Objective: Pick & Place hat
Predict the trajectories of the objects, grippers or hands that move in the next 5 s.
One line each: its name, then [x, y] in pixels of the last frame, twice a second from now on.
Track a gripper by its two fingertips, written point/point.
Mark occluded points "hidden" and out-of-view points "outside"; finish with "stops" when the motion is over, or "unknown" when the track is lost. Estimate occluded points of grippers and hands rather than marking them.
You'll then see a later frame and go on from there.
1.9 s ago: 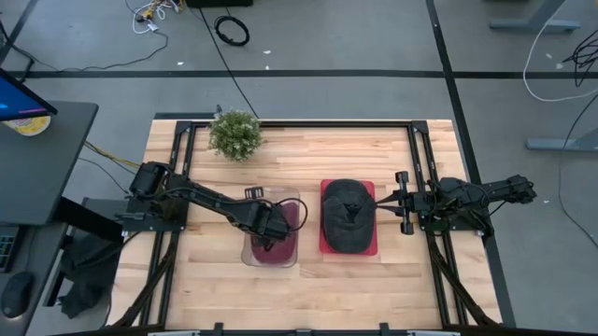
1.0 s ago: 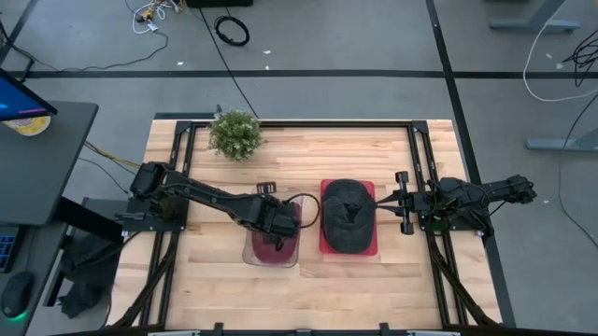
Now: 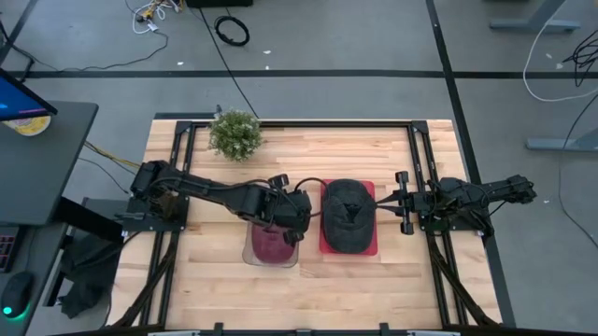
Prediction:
robot's left gripper: [299, 203]/[300, 206] [299, 205]/[299, 208] [300, 212]/[301, 215] [305, 217]/[305, 220] [279, 205]/[279, 208] [218, 196]/[217, 200] [201, 194]/[200, 198] [209, 199]/[208, 202] [222, 205]/[221, 208] [229, 210]/[228, 213] [230, 213]/[230, 216]

